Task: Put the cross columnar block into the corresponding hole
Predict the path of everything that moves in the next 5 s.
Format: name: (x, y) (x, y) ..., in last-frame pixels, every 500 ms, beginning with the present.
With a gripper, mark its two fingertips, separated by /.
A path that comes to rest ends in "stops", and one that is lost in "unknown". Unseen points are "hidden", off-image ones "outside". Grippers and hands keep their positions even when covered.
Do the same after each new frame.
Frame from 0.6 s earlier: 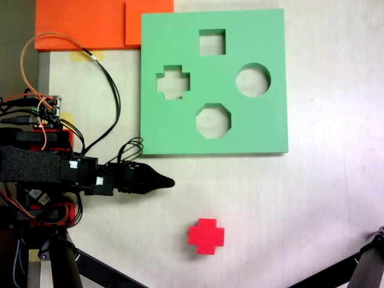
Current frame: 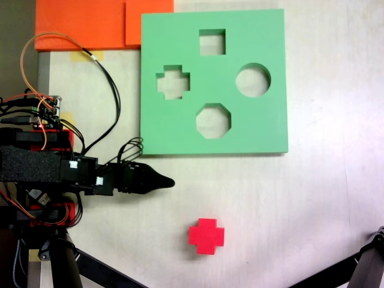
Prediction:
red cross-shaped block: (206, 236) (206, 236) (206, 236) (206, 236) (206, 236) (207, 236) (209, 233) (200, 194) (191, 154) (182, 114) (178, 100)
black robot gripper: (174, 183)/(174, 182) (157, 205)/(159, 190) (140, 227)/(143, 198) (157, 246)/(161, 208) (197, 264)/(202, 219) (203, 263)/(208, 219) (206, 256)/(209, 221) (194, 215)/(197, 180) (183, 174)/(185, 140) (171, 133)/(172, 99) (171, 119)/(171, 87)

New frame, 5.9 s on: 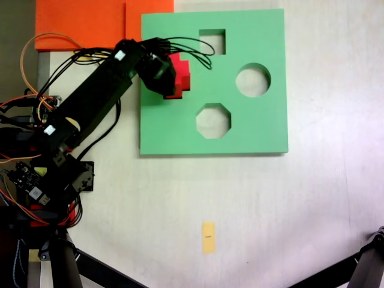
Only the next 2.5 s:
black robot gripper: (170, 94)/(168, 64) (174, 111)/(166, 62) (189, 128)/(168, 85) (185, 166)/(185, 164) (181, 169)/(181, 167) (176, 172)/(176, 170)

